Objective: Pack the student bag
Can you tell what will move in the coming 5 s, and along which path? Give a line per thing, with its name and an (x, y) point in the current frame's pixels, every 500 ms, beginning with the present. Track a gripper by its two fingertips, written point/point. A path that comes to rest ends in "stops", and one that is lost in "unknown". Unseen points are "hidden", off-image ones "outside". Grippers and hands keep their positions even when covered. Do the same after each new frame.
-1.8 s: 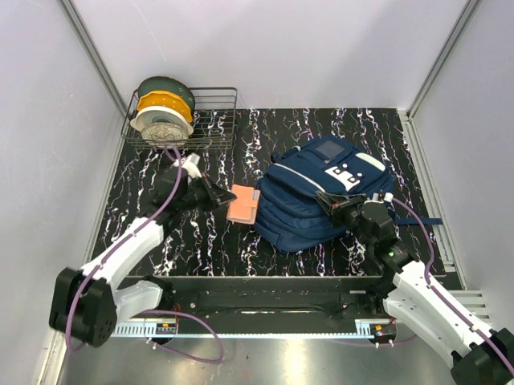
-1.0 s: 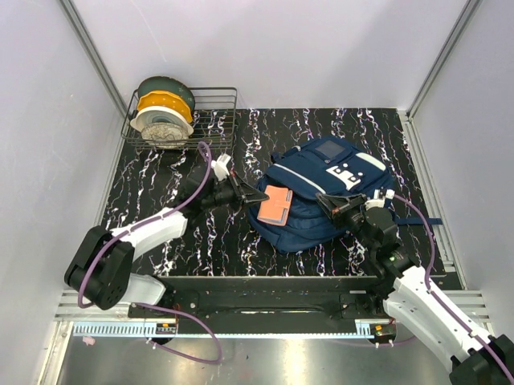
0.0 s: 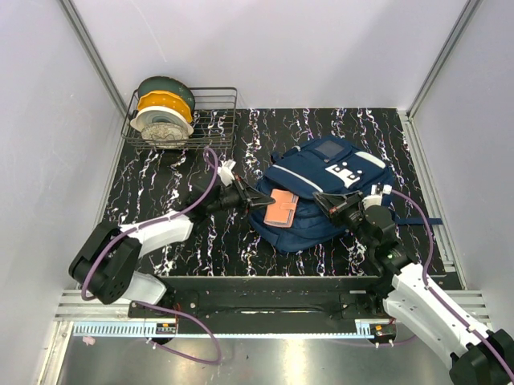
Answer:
navy blue backpack: (319, 193) (318, 195) (317, 196) (316, 197) (316, 202) (319, 203) (319, 203) (316, 203) (313, 202) (305, 201) (298, 198)
left gripper: (275, 201)/(273, 203) (280, 194)/(278, 198) (284, 187)/(282, 192) (289, 181)/(287, 187) (287, 178)/(281, 188) (276, 191)/(263, 201) (274, 171)/(266, 181) (273, 180)/(265, 188) (271, 188)/(264, 195) (267, 195)/(262, 200) (254, 204)/(254, 212)
right gripper: (314, 192)/(312, 197) (312, 195)/(311, 199) (311, 198)/(309, 202) (309, 201)/(308, 205) (316, 207)/(315, 210) (328, 215)/(329, 222) (337, 209)/(347, 232) (331, 199)/(334, 221) (325, 190)/(321, 210) (319, 180)/(311, 199) (316, 175)/(305, 193)

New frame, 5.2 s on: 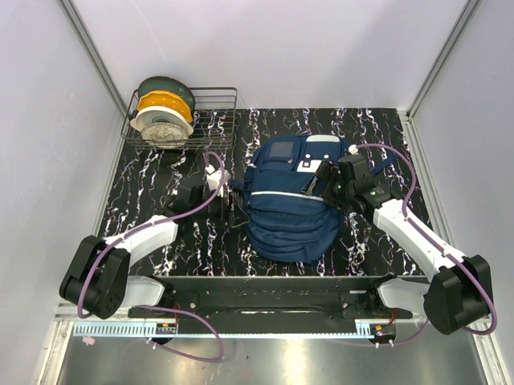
navy blue backpack: (297, 197) (297, 197) (297, 196) (296, 196) (297, 199) (299, 202) (301, 203) (311, 204) (316, 204) stops
left gripper: (245, 210)/(247, 222) (250, 205)/(251, 210) (250, 204)/(250, 208) (252, 202)/(251, 207) (259, 209)/(259, 214) (264, 212)/(264, 217) (266, 206)/(267, 211) (291, 214)/(289, 219) (290, 206)/(288, 211) (293, 206)/(291, 210) (295, 205)/(294, 209)
right gripper: (314, 175)/(303, 192) (315, 176)/(303, 192) (315, 176)/(302, 192) (315, 176)/(301, 192) (318, 178)/(304, 193) (323, 181)/(317, 195) (327, 188)/(333, 201) (328, 213)/(339, 225) (325, 230)/(338, 241) (298, 238)/(306, 245) (288, 233)/(291, 239)

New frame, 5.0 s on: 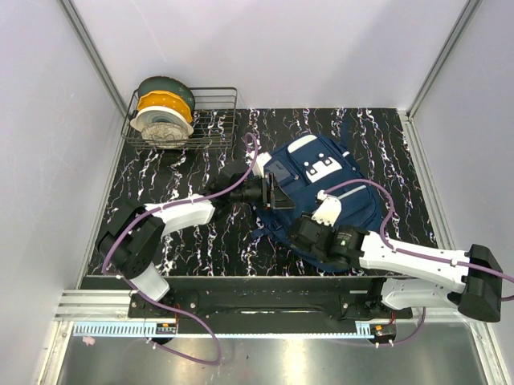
navy blue backpack: (318, 202) (319, 200) (319, 196) (320, 194) (320, 194) (317, 194) (306, 195) (296, 196) (295, 196) (300, 194) (307, 193)
left gripper: (296, 205)/(294, 209) (297, 207)/(295, 210) (297, 208)/(296, 211) (300, 210)/(299, 213) (302, 210)/(300, 213) (293, 206)/(292, 209) (274, 197)/(272, 201) (255, 187)/(252, 192) (258, 204)/(253, 208) (265, 200)/(254, 208) (258, 189)/(255, 192)
right gripper: (287, 233)/(290, 238) (282, 233)/(284, 239) (275, 234)/(277, 241) (291, 229)/(291, 234) (306, 224)/(304, 229) (306, 224)/(304, 228) (308, 223)/(305, 227) (309, 222)/(306, 226) (306, 220)/(303, 223) stops

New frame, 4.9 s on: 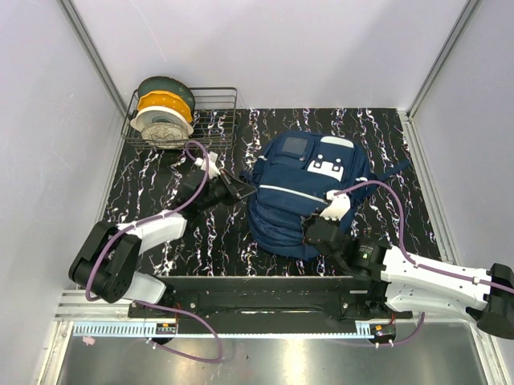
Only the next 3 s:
navy blue backpack: (307, 192) (307, 193) (300, 193) (292, 193) stops
left gripper: (257, 188)/(254, 192) (268, 190)/(264, 194) (255, 182)/(252, 186) (241, 173)/(240, 177) (236, 176)/(233, 181) (233, 175)/(227, 182) (230, 174)/(222, 182)
right gripper: (307, 217)/(304, 221) (308, 217)/(304, 221) (311, 216)/(308, 219) (315, 214)/(311, 217) (324, 201)/(323, 205) (334, 190)/(335, 196) (340, 182)/(343, 190)

